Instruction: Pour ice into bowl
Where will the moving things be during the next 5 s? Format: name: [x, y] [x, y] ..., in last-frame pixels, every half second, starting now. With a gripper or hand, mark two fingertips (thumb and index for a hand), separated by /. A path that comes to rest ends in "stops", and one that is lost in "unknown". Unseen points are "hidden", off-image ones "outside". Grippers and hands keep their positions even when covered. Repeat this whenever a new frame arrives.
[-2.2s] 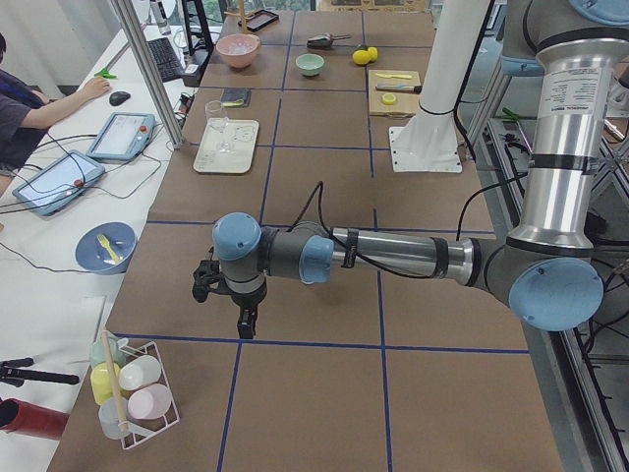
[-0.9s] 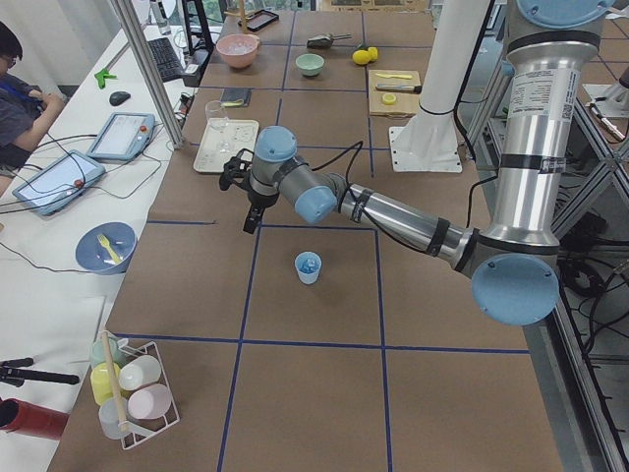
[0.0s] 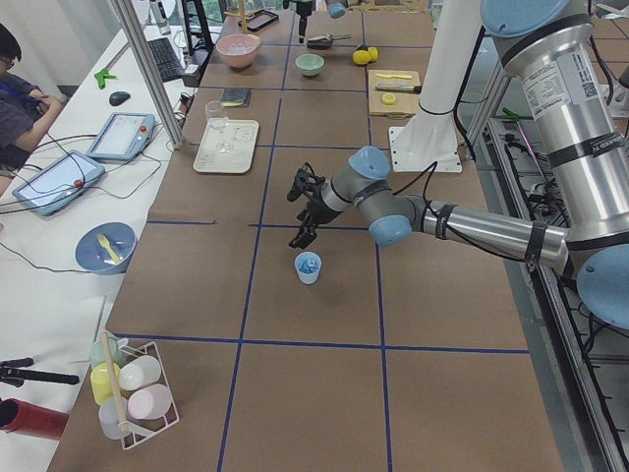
green bowl: [310, 65] [311, 65] [312, 65] [312, 67] [309, 81] [306, 96] [308, 116] [313, 138] [318, 160] [315, 165] [310, 169]
robot's left gripper: [291, 246]/[299, 222] [295, 252]/[303, 227] [296, 252]/[303, 228] [302, 251]/[307, 226] [316, 260]/[318, 235] [329, 278]/[329, 254] [321, 279]/[320, 257] [317, 281]/[317, 259] [316, 283]/[315, 261] [314, 283]/[313, 261] [308, 287]/[307, 265]
robot's right gripper: [303, 44]/[305, 38] [309, 60]/[310, 53] [313, 62]/[314, 58] [315, 60]/[315, 60] [307, 58]/[307, 57] [305, 84]/[305, 84] [313, 113]/[314, 113] [318, 137]/[318, 136] [323, 152]/[323, 152] [319, 157]/[319, 157] [314, 161]/[314, 160]

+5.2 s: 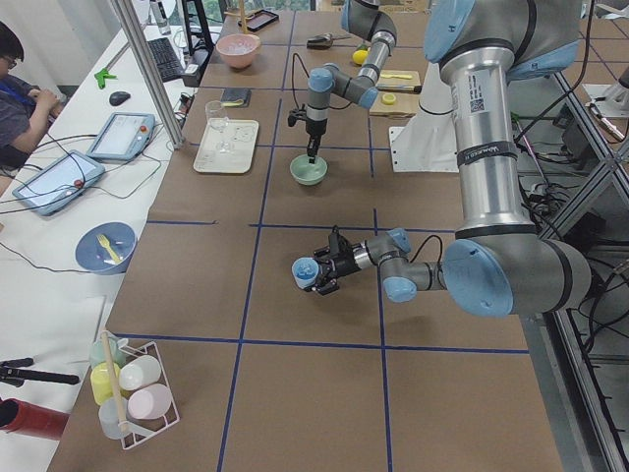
light blue cup: [306, 272] [296, 250] [286, 227] [277, 206] [279, 189] [292, 176] [302, 167] [304, 167] [306, 165] [308, 162] [307, 159]
robot's left gripper: [305, 289]/[303, 267] [294, 282]/[294, 264] [274, 245]/[278, 230] [269, 210]/[275, 197] [271, 193]/[278, 184] [289, 179]/[295, 171] [294, 171]/[299, 165] [296, 168]/[301, 168] [304, 158]/[310, 165] [303, 157]/[308, 167] [299, 152]/[304, 165]
robot's right gripper: [313, 162]/[314, 158] [309, 162]/[315, 152] [301, 147]/[308, 138] [303, 119]/[309, 111] [305, 113]/[310, 105] stops

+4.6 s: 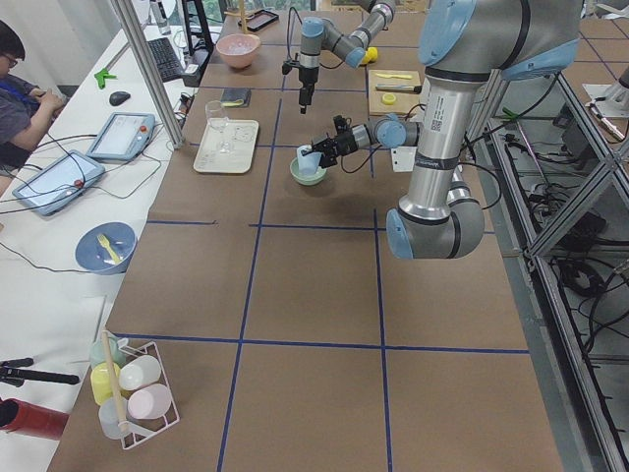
light blue cup: [309, 161] [307, 159] [305, 156] [304, 155] [304, 153] [304, 151] [304, 156] [305, 169] [301, 186] [297, 209] [295, 228]
robot's left gripper: [301, 155]/[306, 167] [299, 151]/[303, 165] [296, 147]/[300, 164] [295, 146]/[299, 164] [295, 147]/[298, 165] [295, 142]/[298, 160] [295, 146]/[298, 163] [297, 161]/[304, 174] [290, 178]/[300, 185] [290, 214]/[301, 209] [292, 242]/[299, 227]

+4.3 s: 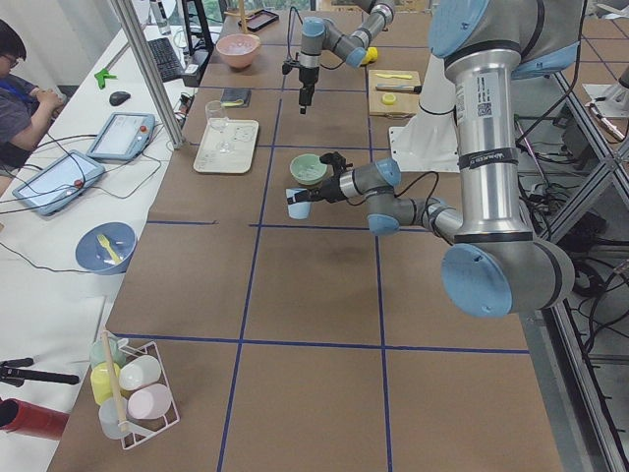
light blue cup: [298, 203] [295, 221] [293, 240] [291, 256] [291, 255] [293, 258] [298, 260] stops
green bowl: [309, 169] [309, 169] [309, 169] [309, 169] [309, 169] [309, 167] [303, 159] [297, 150] [298, 134] [299, 117] [301, 101]
robot's left gripper: [288, 202]/[300, 202] [292, 234]/[301, 222] [289, 260]/[292, 242] [284, 268]/[286, 249] [284, 266]/[286, 248] [286, 267]/[288, 250] [292, 269]/[294, 252] [296, 272]/[299, 249] [298, 268]/[302, 245] [299, 252]/[305, 230] [280, 240]/[292, 220]
robot's right gripper: [304, 113]/[309, 106] [304, 117]/[309, 109] [306, 143]/[311, 133] [312, 159]/[316, 148] [313, 164]/[316, 156] [313, 160]/[313, 159] [307, 152]/[307, 151] [301, 144]/[301, 144] [300, 128]/[300, 128] [301, 117]/[301, 117] [302, 95]/[302, 94]

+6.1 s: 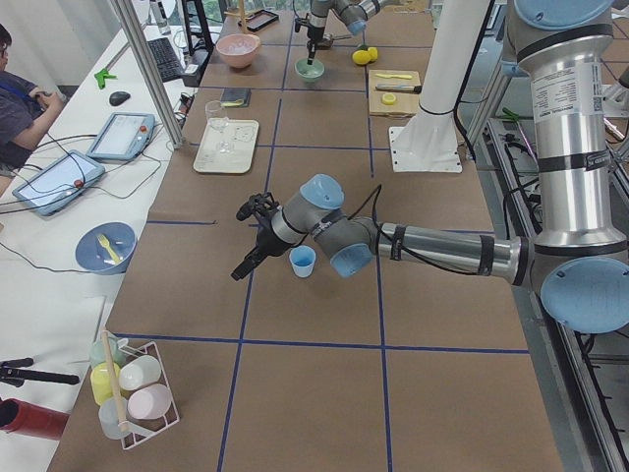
green-handled reacher tool: [111, 67] [111, 67] [111, 67] [111, 67] [110, 66] [109, 65] [103, 62] [92, 56] [81, 50] [82, 49] [90, 53]
human hand on the right: [45, 94]/[37, 93] [45, 94]/[38, 95] [48, 92]/[46, 94] [59, 84]/[70, 90] [73, 80]/[82, 87] [87, 77]/[95, 83] [91, 74]/[99, 80] [85, 73]/[95, 75] [80, 72]/[90, 71] [80, 72]/[90, 73] [83, 73]/[93, 77]
robot's left gripper: [235, 277]/[254, 259] [229, 279]/[249, 260] [229, 284]/[249, 264] [226, 283]/[244, 262] [226, 283]/[244, 258] [234, 303]/[251, 273] [248, 321]/[262, 290] [258, 325]/[267, 291] [254, 331]/[263, 295] stops
robot's right gripper: [311, 64]/[311, 64] [318, 58]/[318, 58] [319, 52]/[320, 50] [317, 44]/[318, 37] [312, 20]/[310, 11] [311, 5]/outside stops

